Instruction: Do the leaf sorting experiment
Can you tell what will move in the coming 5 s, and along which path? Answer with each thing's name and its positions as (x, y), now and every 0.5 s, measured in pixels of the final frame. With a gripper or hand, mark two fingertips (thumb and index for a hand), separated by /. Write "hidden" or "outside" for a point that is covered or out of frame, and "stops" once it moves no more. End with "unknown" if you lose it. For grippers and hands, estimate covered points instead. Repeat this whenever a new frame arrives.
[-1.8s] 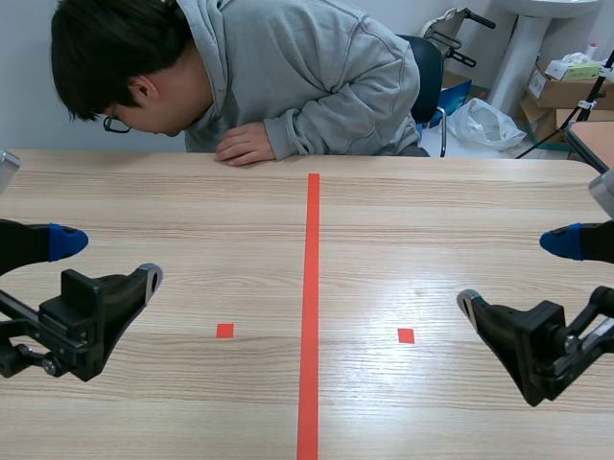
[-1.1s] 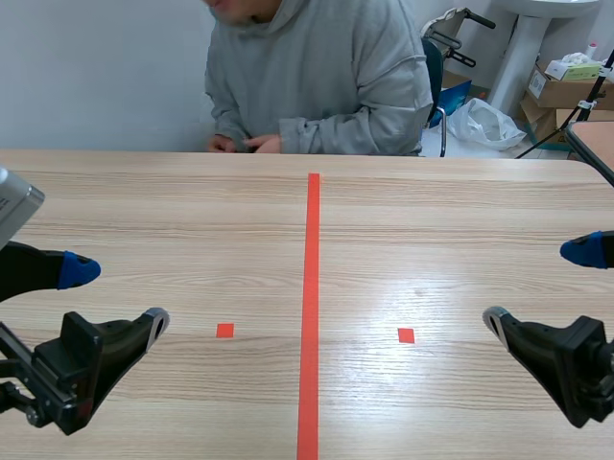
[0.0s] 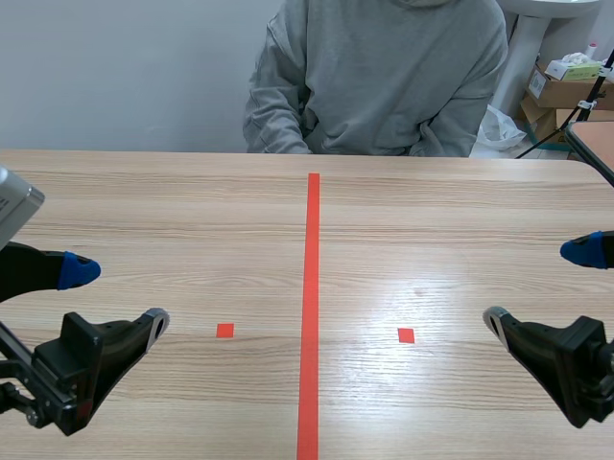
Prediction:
white fern-leaf card with red brick: hidden (308, 101) (309, 156) (309, 212) (310, 256) stops
hand on the left: outside (309, 113)/(324, 127) (262, 143)/(273, 163) (214, 173)/(221, 198) (177, 197)/(180, 226) outside outside outside outside outside outside
robot's right gripper: (498, 309)/(572, 251) (498, 309)/(572, 251) (498, 309)/(572, 251) (498, 309)/(572, 252) (498, 309)/(572, 252) (498, 309)/(572, 252) (498, 309)/(572, 252) (499, 308)/(572, 251) (510, 292)/(581, 242) (448, 270)/(498, 220) (377, 251)/(416, 197)

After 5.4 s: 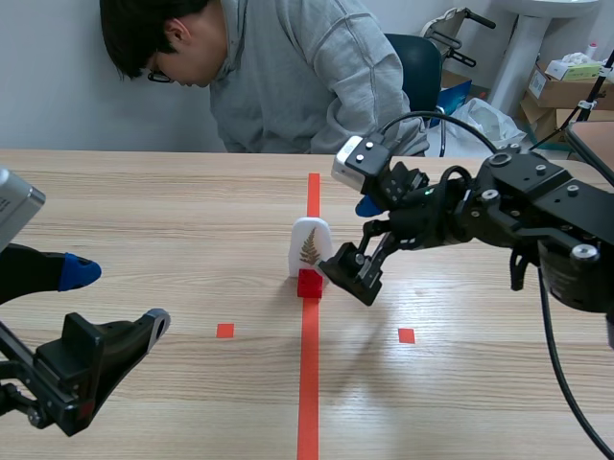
white fern-leaf card with red brick: (310, 256) (310, 256) (310, 256) (309, 259) (307, 264) (343, 237) (460, 206) (582, 240) (606, 283) (604, 296) (602, 300)
robot's right gripper: (321, 260)/(359, 209) (284, 275)/(323, 227) (280, 277)/(320, 229) (291, 263)/(310, 240) (300, 253)/(302, 250) (314, 224)/(317, 221) (455, 198)/(458, 197) (611, 213)/outside outside outside (591, 273)/outside

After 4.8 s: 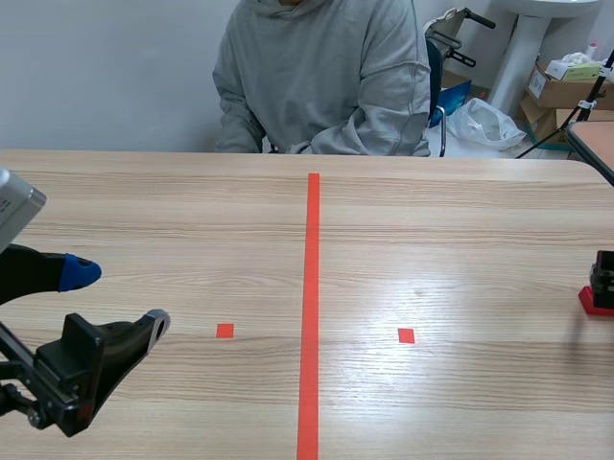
white lobed-leaf card with pink brick: hidden hidden hidden (243, 113) (307, 192) (309, 272) (311, 289) (309, 301) stops
hand on the left: outside outside (238, 151)/(228, 155) (257, 106)/(240, 130) (308, 187)/(292, 202) (326, 271)/(296, 282) (332, 286)/(296, 290) (332, 292)/(293, 295) outside outside outside
robot's right gripper: (604, 270)/outside outside (592, 228)/outside (489, 248)/(545, 211) (442, 277)/(489, 238) (442, 278)/(489, 239) (443, 285)/(490, 245) (445, 295)/(492, 252) stops

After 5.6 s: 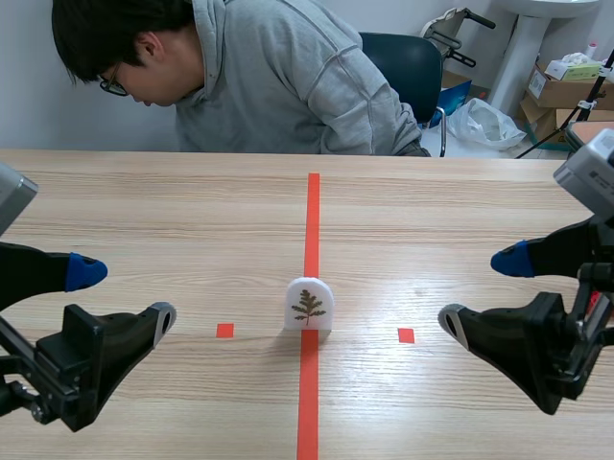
white lobed-leaf card with pink brick: (309, 305) (309, 305) (309, 305) (309, 305) (309, 305) (316, 297) (327, 283) (403, 269) (521, 255) (602, 285) (583, 290)
robot's right gripper: (451, 311)/(498, 264) (445, 293)/(492, 230) (383, 299)/(414, 241) (308, 336)/(335, 274) (289, 332)/(314, 281) (297, 308)/(301, 298) (304, 294)/(306, 291) (392, 245)/(395, 243) (516, 238)/(521, 238) (606, 264)/(612, 264) (583, 271)/(588, 271)

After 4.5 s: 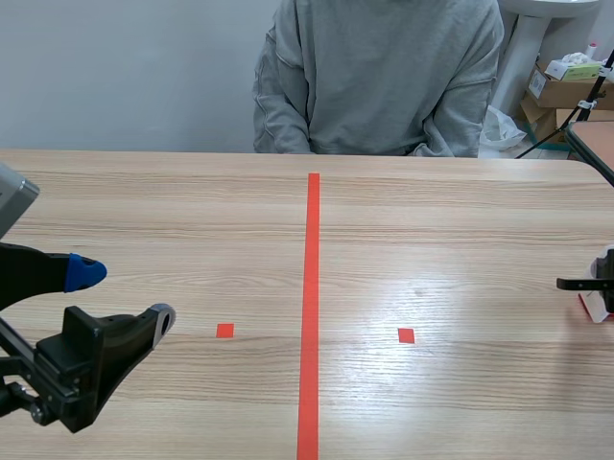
white lobed-leaf card with pink brick: (602, 285) (583, 290) (575, 308) stops
white round-leaf card: hidden hidden hidden (317, 138) (309, 250) (309, 280) (309, 288) (308, 292) stops
hand on the left: outside outside outside (318, 135)/(317, 151) (327, 249)/(296, 255) (330, 275)/(294, 278) outside outside outside outside outside
robot's right gripper: (606, 264)/(612, 264) (583, 271)/(588, 271) (573, 276)/(600, 277) (548, 275)/outside (526, 261)/(590, 242) (497, 276)/(554, 238) (489, 308)/(545, 274) stops

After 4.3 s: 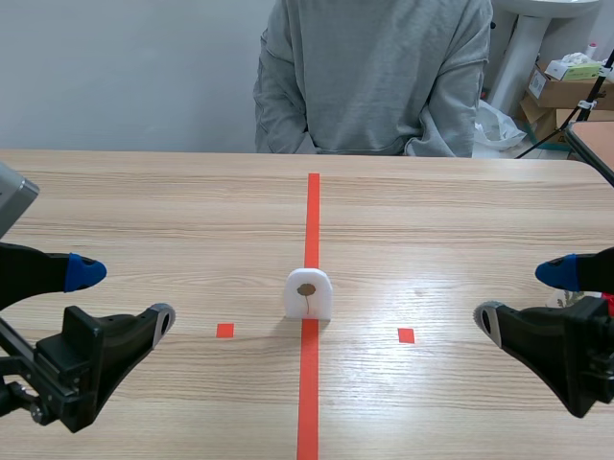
white round-leaf card: (308, 294) (308, 294) (308, 294) (308, 294) (308, 294) (308, 294) (308, 294) (308, 294) (310, 293) (309, 290) (301, 282)
robot's left gripper: (105, 277)/(164, 310) (104, 277)/(162, 311) (104, 277)/(162, 312) (101, 277)/(159, 314) (157, 286)/(198, 325) (219, 281)/(253, 323) (265, 259)/(302, 295) (281, 270)/(317, 306) (292, 279)/(308, 294) (303, 286)/(306, 290) (304, 288)/(304, 289)
robot's right gripper: (488, 309)/(544, 273) (488, 309)/(544, 273) (488, 309)/(544, 274) (488, 309)/(544, 274) (488, 309)/(544, 273) (488, 309)/(544, 273) (488, 309)/(544, 273) (487, 296)/(543, 261) stops

